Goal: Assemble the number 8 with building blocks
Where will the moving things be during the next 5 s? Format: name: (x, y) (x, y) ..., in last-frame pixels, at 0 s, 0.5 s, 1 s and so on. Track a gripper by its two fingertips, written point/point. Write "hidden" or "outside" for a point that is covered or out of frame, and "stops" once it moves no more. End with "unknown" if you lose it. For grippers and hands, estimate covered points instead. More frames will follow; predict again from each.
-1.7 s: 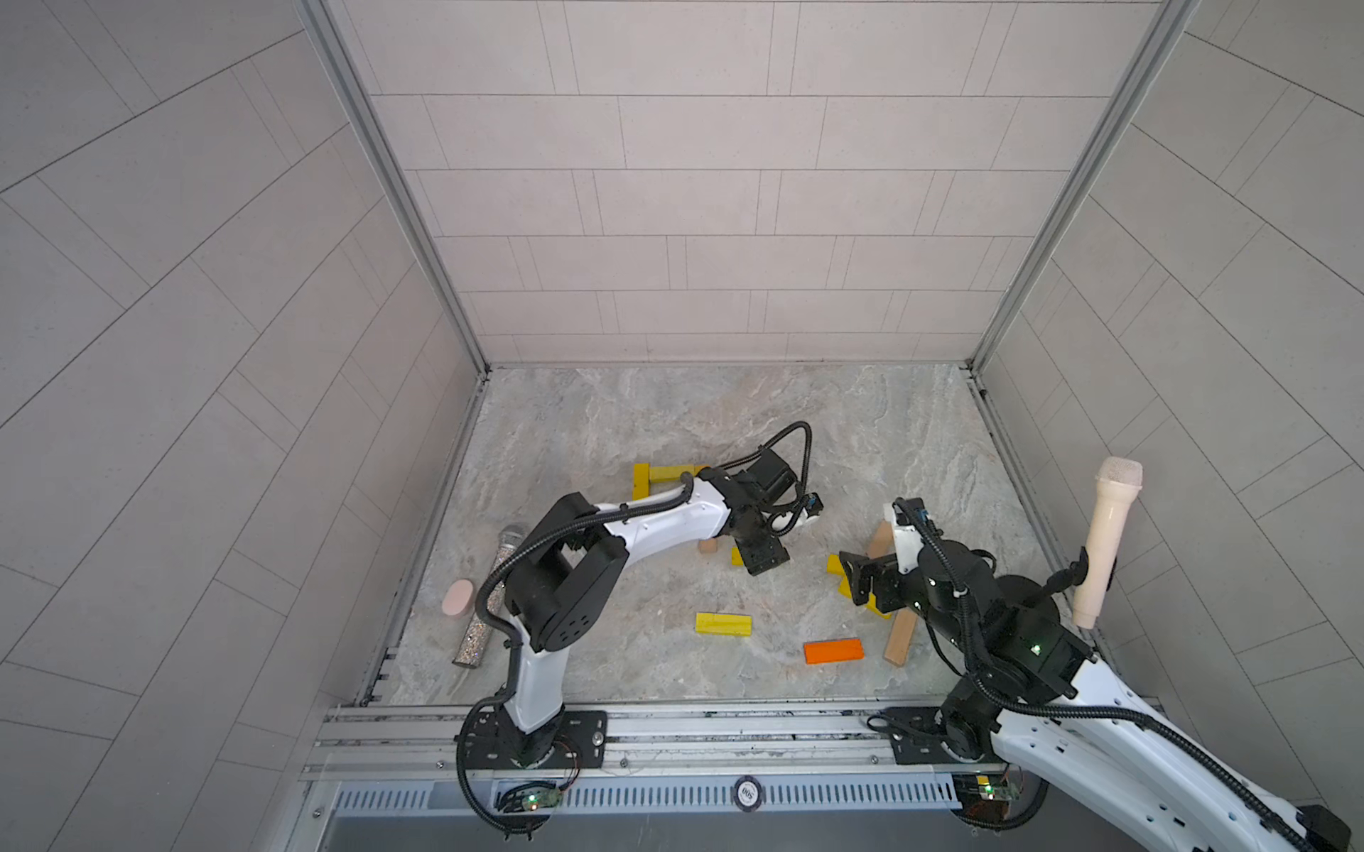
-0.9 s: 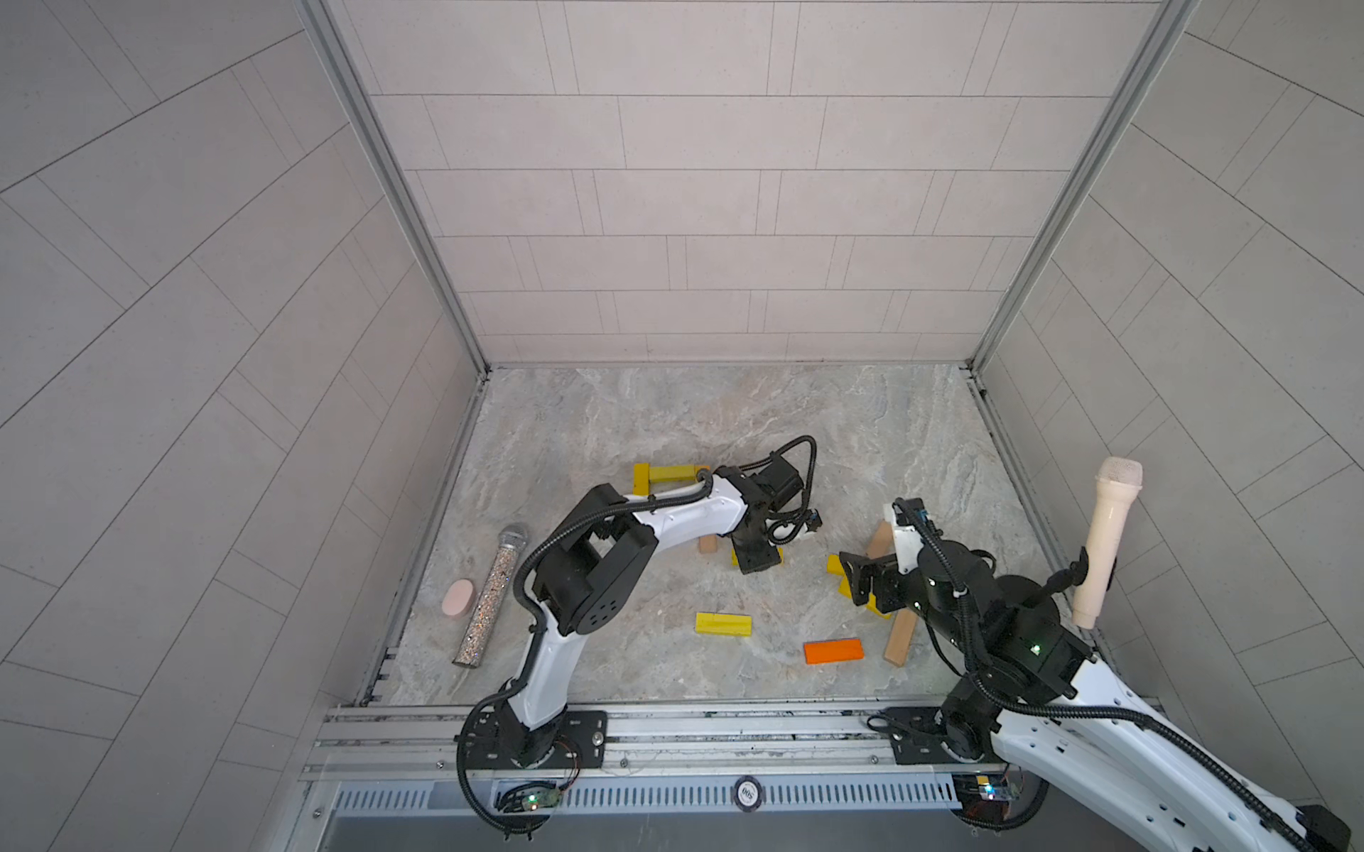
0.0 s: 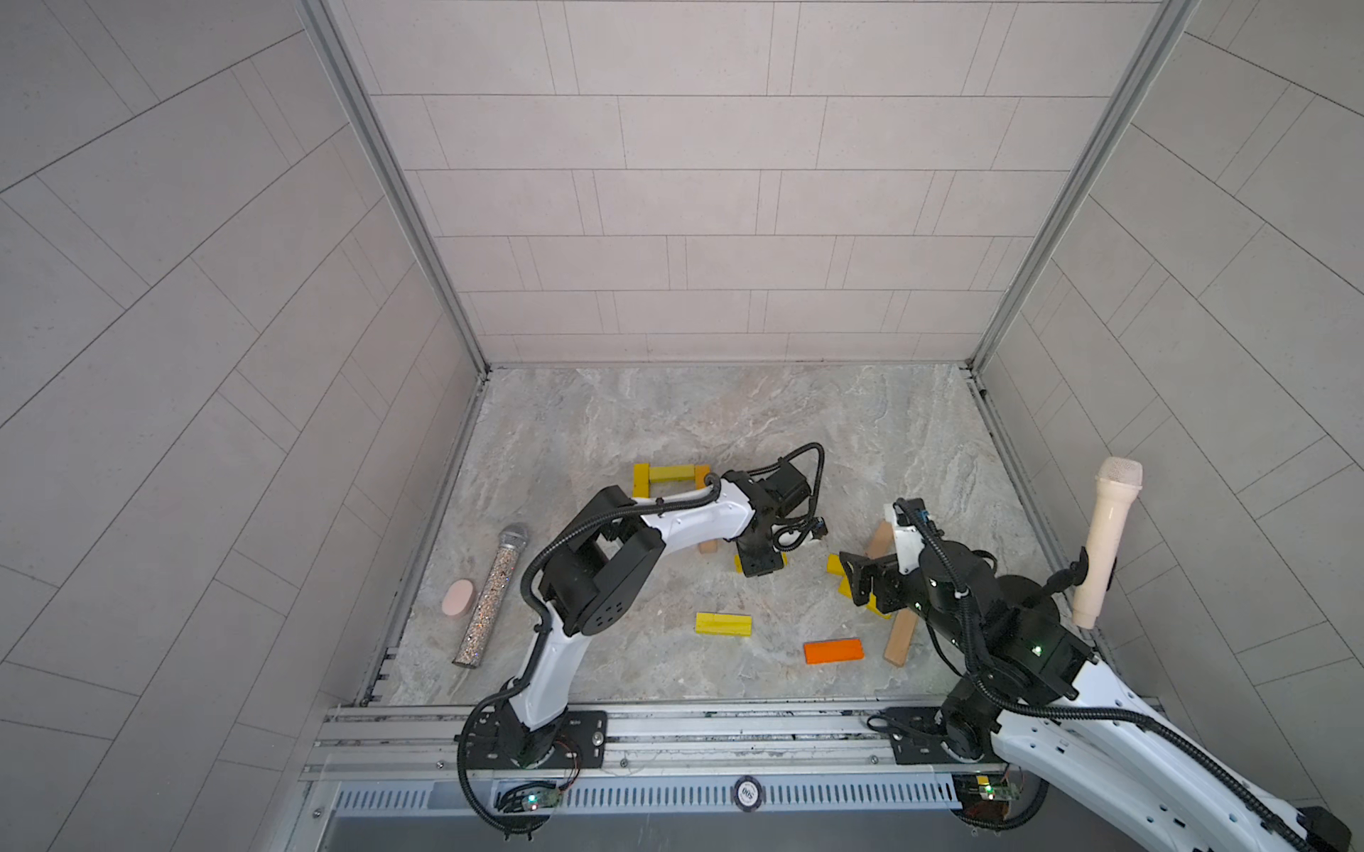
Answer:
yellow block: (761, 560) (737, 551) (713, 542) hidden hidden hidden hidden hidden hidden hidden hidden
left gripper: (763, 571)/(759, 550) (738, 563)/(734, 542) (713, 555)/(709, 534) (691, 552)/(686, 530) (679, 554)/(676, 533) stops

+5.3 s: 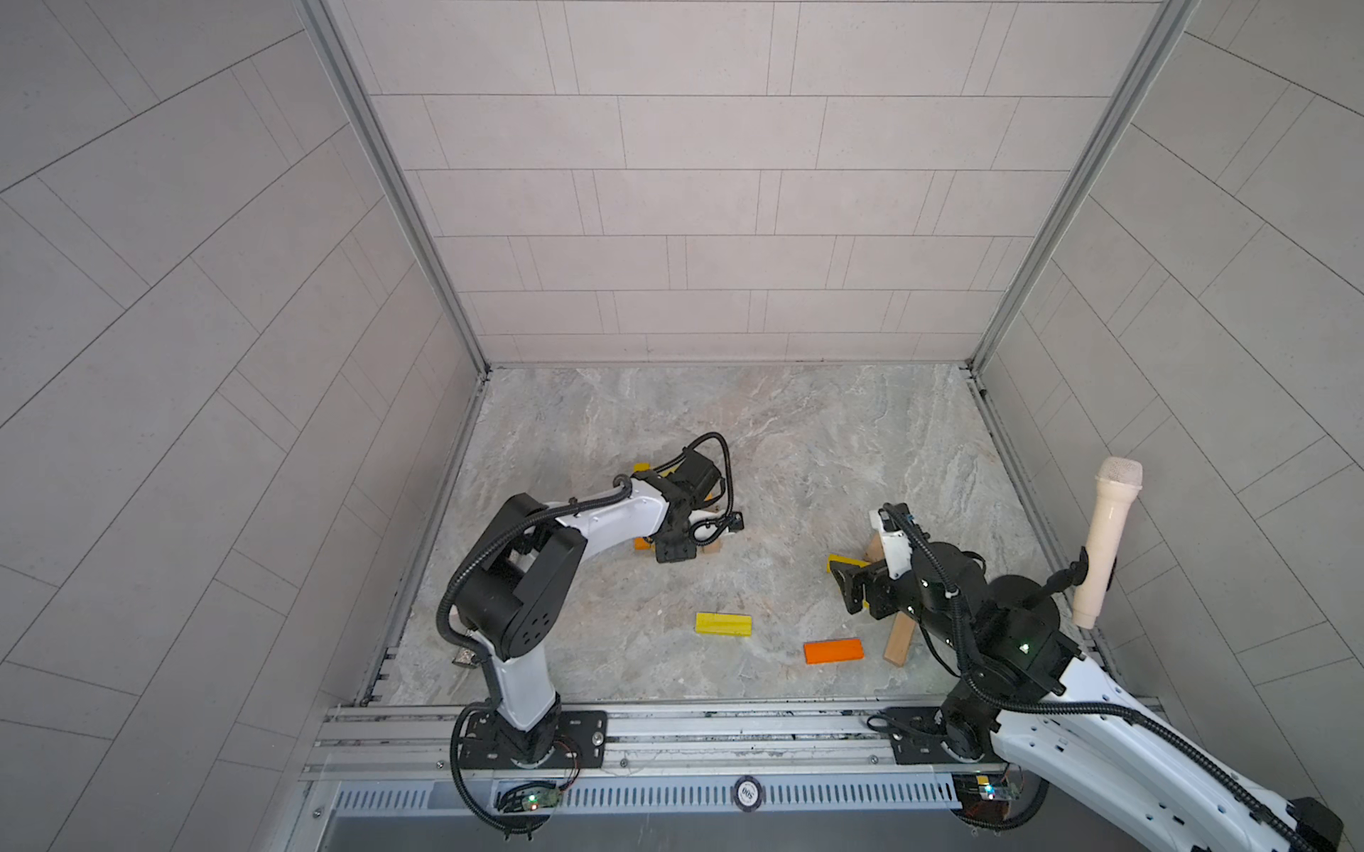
left gripper: (676, 556)/(674, 532) (676, 556)/(674, 532) (676, 556)/(674, 532) (677, 560)/(682, 532) (671, 561)/(683, 528) (659, 547)/(652, 511) (665, 541)/(654, 508) (667, 542)/(655, 509) (666, 546)/(657, 511) stops
right gripper: (852, 611)/(829, 564) (852, 611)/(829, 564) (852, 611)/(829, 564) (835, 609)/(814, 564) (789, 602)/(768, 565) (720, 596)/(701, 567) (704, 590)/(686, 560) (702, 587)/(685, 557) (710, 586)/(693, 555) (722, 595)/(703, 563) (749, 643)/(724, 611)

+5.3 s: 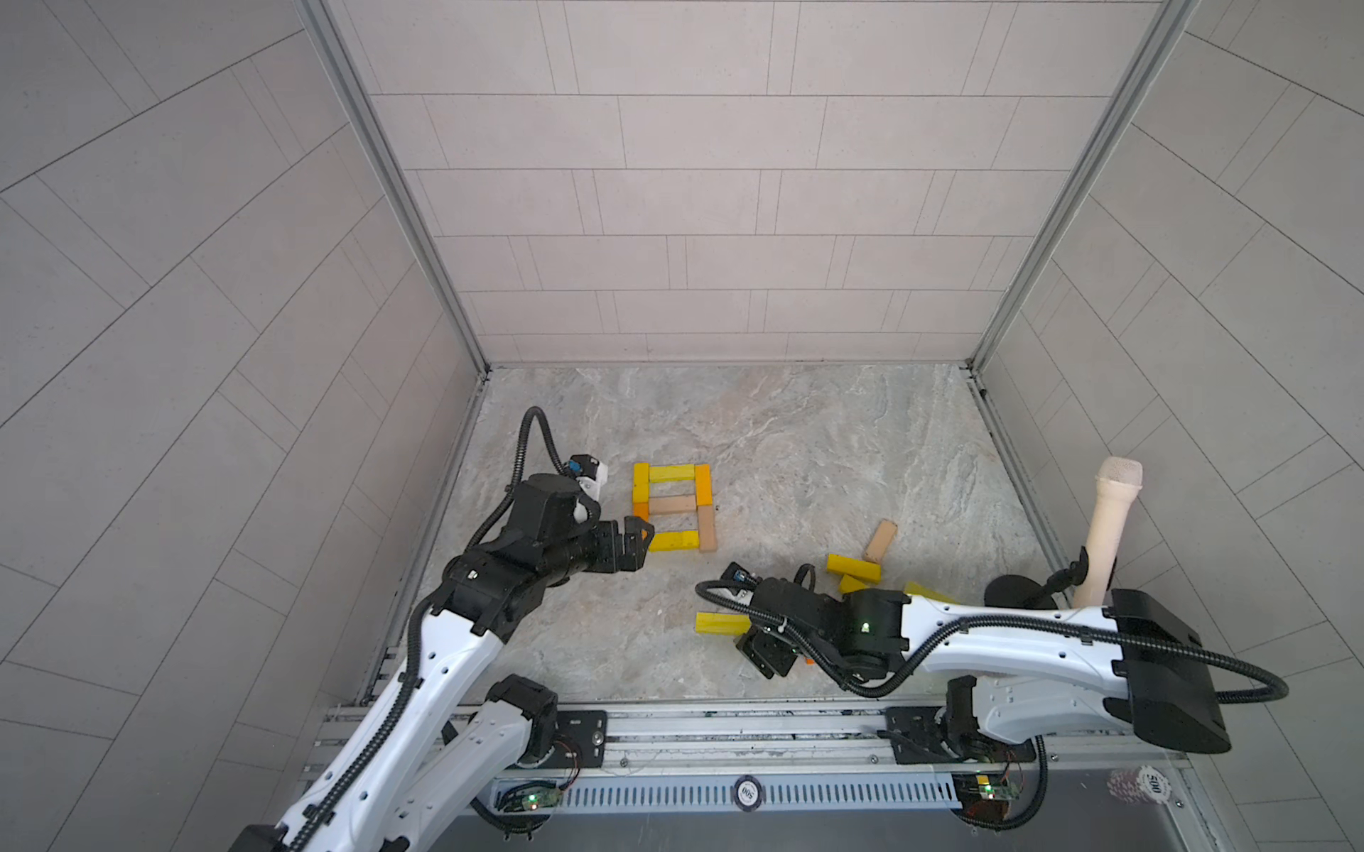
yellow block: (723, 624) (723, 624) (723, 624) (720, 624) (741, 602) (772, 556) (784, 518) (773, 505) (763, 503) stops
left gripper: (641, 567)/(646, 522) (631, 571)/(635, 524) (620, 569)/(622, 522) (620, 569)/(622, 522) (625, 570)/(629, 523) (637, 574)/(651, 528) (653, 592)/(684, 547) (659, 604)/(695, 557) stops
right gripper: (767, 675)/(737, 643) (750, 677)/(716, 654) (742, 658)/(714, 624) (737, 654)/(714, 618) (753, 633)/(740, 595) (777, 586)/(772, 549) (779, 535)/(787, 512) (761, 514)/(780, 503) (749, 510)/(772, 503) (743, 509)/(769, 503) (754, 509)/(764, 484)

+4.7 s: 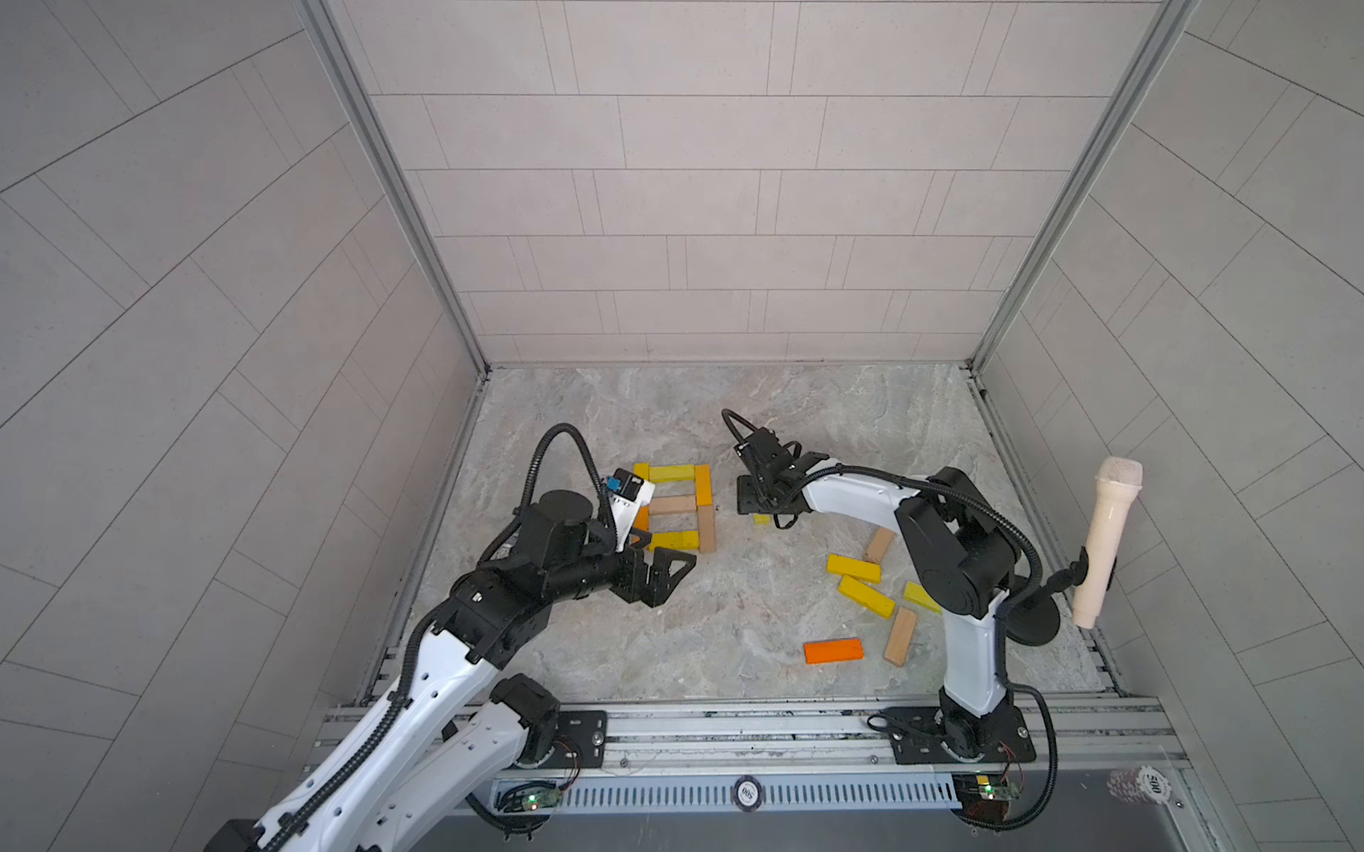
left gripper: (659, 605)/(695, 558) (667, 594)/(701, 552) (699, 536)/(731, 502) (728, 483)/(761, 448) (733, 480)/(767, 445) (737, 490)/(771, 456) (752, 511)/(778, 477) stops
right gripper: (742, 509)/(769, 503) (761, 509)/(761, 475) (809, 532)/(807, 493) (854, 547)/(857, 507) (863, 539)/(867, 499) (865, 530)/(867, 490) stops

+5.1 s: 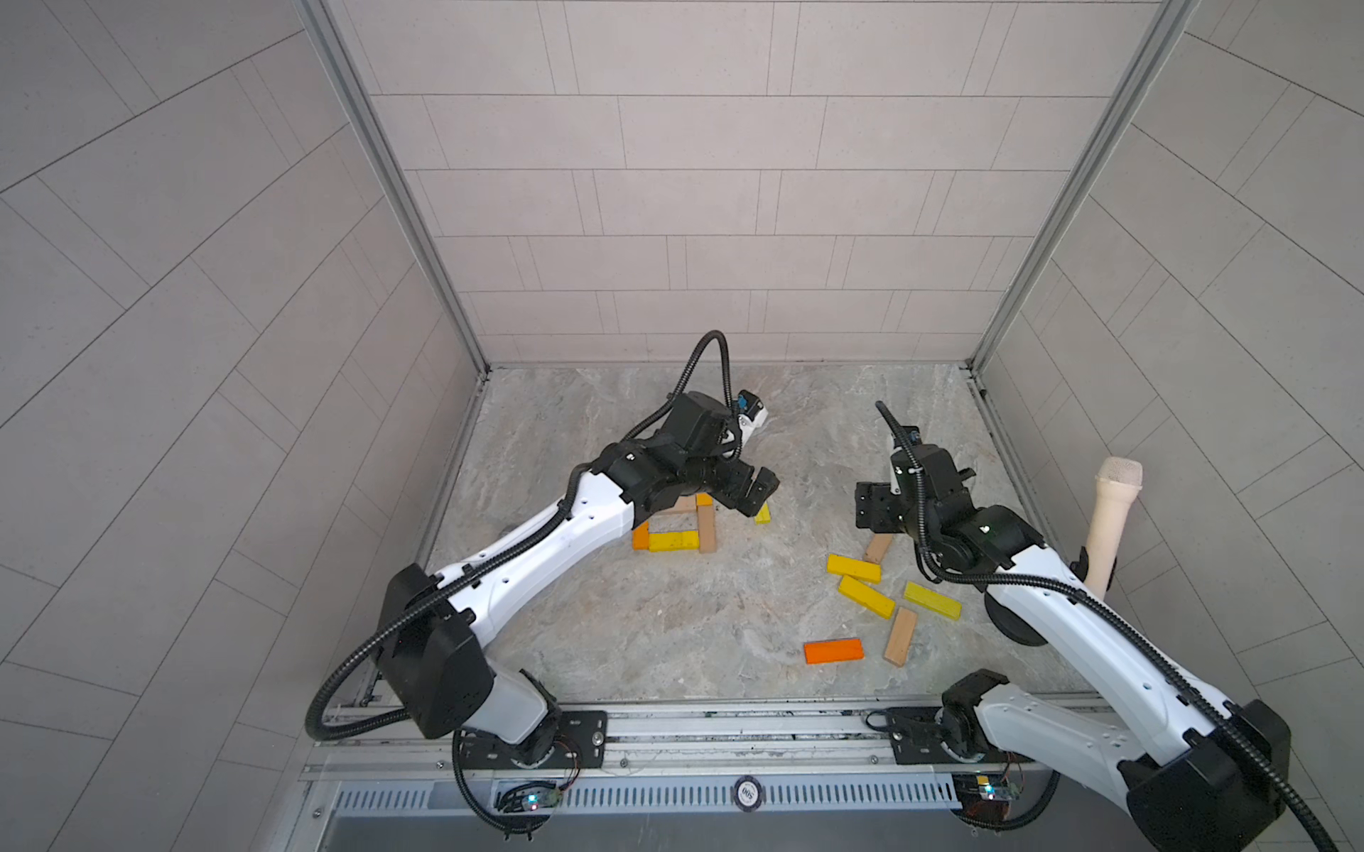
natural wooden block: (880, 541) (880, 541) (880, 541) hidden hidden hidden hidden hidden (789, 494) (789, 494) hidden
left gripper: (752, 515)/(778, 481) (740, 498)/(763, 464) (744, 496)/(767, 462) (742, 498)/(765, 464) (742, 498)/(765, 464) (728, 483)/(749, 449) stops
right gripper: (857, 526)/(859, 484) (857, 543)/(857, 505) (859, 550)/(865, 515) (857, 550)/(873, 527) (837, 531)/(842, 503) (792, 517)/(791, 485) (773, 515)/(771, 483) (783, 515)/(782, 482) (799, 513)/(799, 479) (784, 512)/(784, 478) (775, 500)/(775, 466)

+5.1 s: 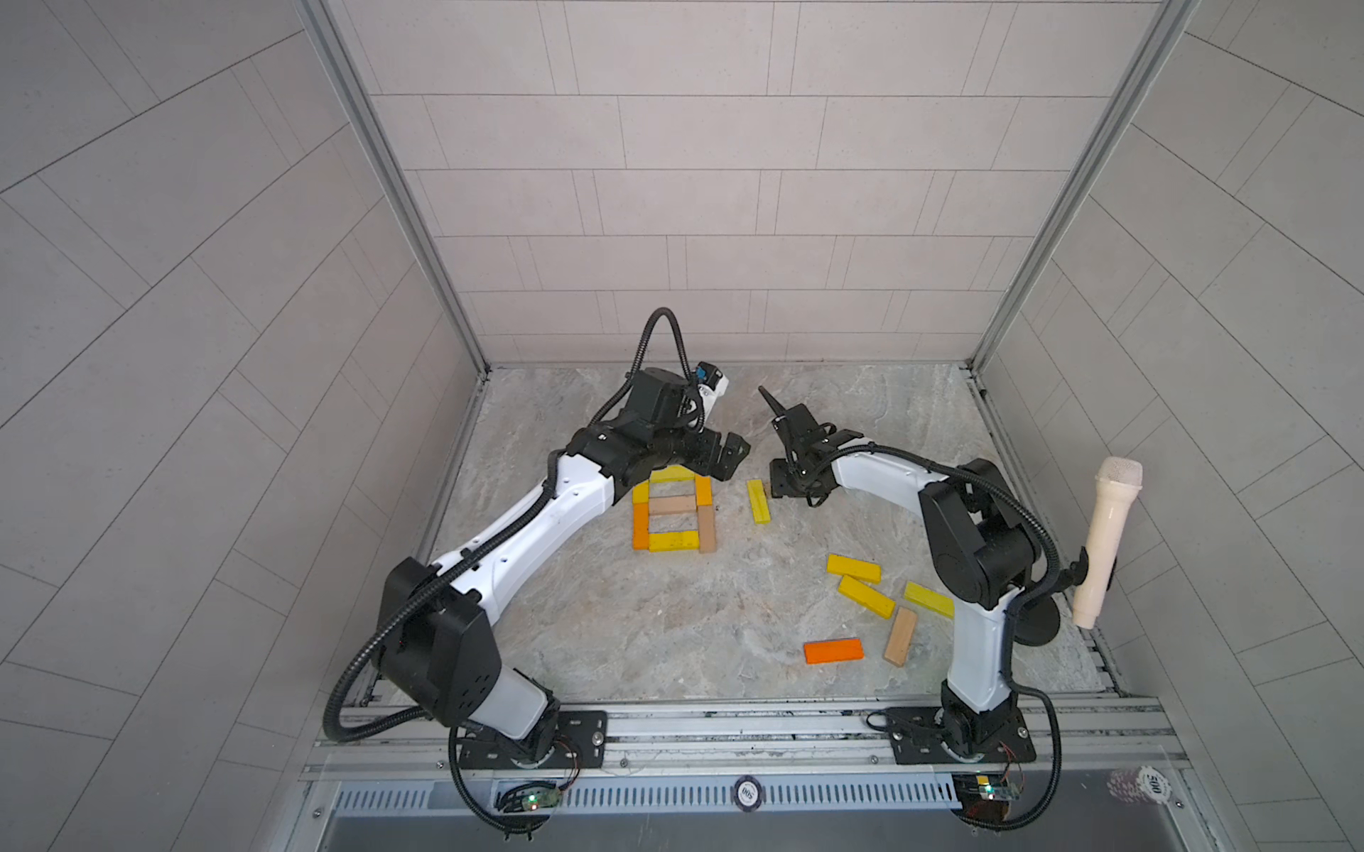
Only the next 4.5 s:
right gripper: (774, 496)/(774, 462) (774, 503)/(772, 469) (773, 510)/(770, 476) (771, 519)/(767, 485) (771, 524)/(767, 490) (769, 515)/(766, 481) (767, 503)/(765, 468) (766, 506)/(764, 472) (766, 508)/(764, 474) (783, 527)/(782, 492)

